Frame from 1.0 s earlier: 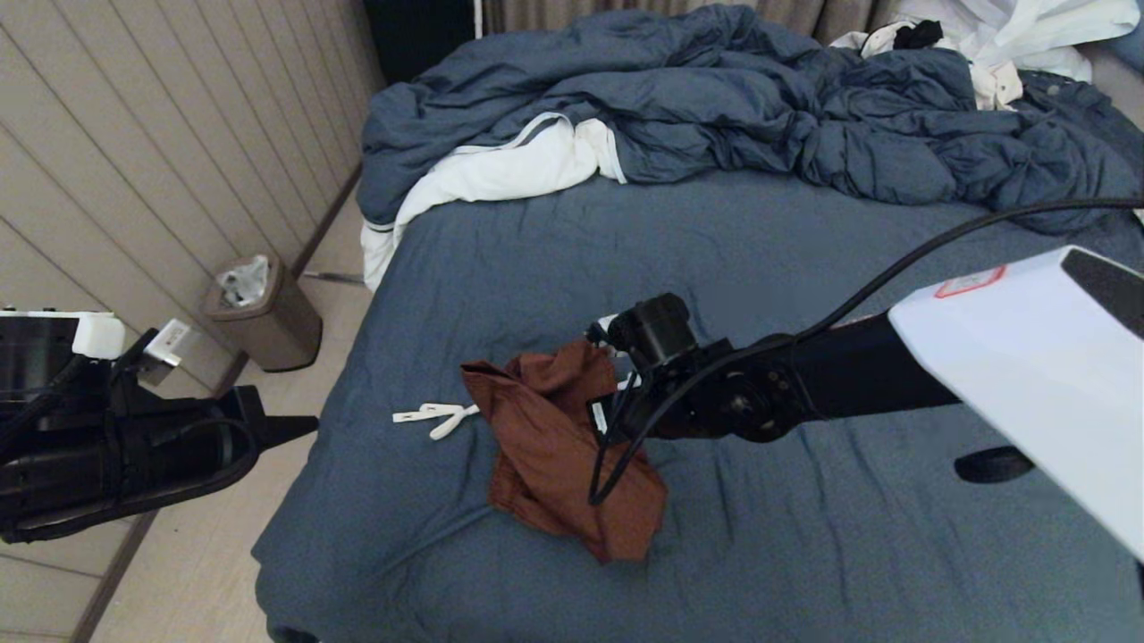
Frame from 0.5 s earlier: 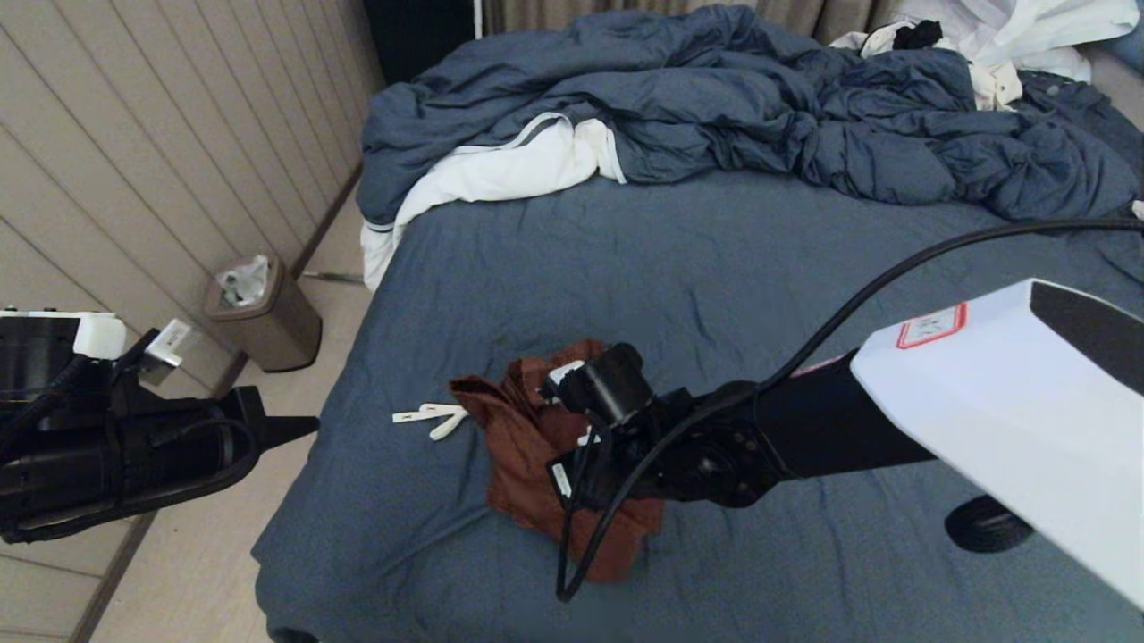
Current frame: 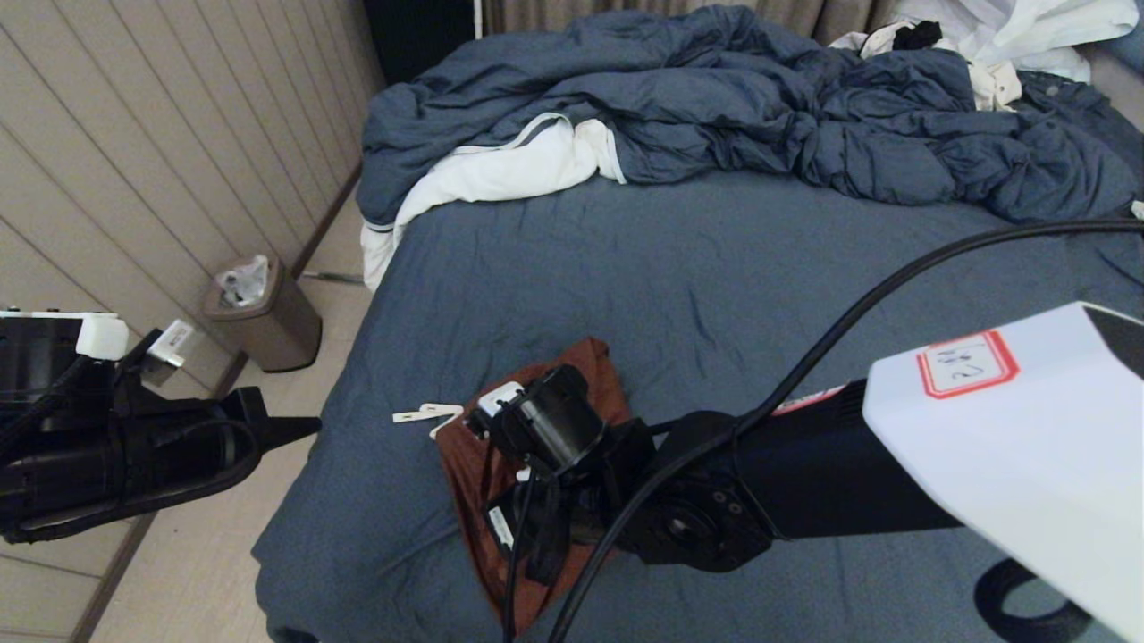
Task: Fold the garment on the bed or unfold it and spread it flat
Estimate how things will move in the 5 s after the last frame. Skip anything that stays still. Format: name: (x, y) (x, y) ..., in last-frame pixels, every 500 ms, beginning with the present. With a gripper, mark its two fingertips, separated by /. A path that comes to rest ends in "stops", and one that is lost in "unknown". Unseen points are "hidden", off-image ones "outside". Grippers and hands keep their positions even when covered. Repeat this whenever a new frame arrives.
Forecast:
robot's left gripper: (318, 429)/(319, 428) (320, 431)/(321, 430) (320, 431)/(322, 430) (321, 433)/(323, 432) (323, 435)/(324, 434) (324, 435)/(325, 435) (326, 436)/(327, 435) (285, 401)/(286, 400) (104, 490)/(106, 489) outside outside
robot's right gripper: (512, 507)/(514, 505) (542, 457)/(544, 455) (625, 398)/(628, 398) (625, 398)/(627, 397) (576, 405)/(578, 404) (512, 372)/(514, 371) (501, 342)/(504, 342) (578, 315)/(580, 314) (846, 355)/(850, 355) outside outside

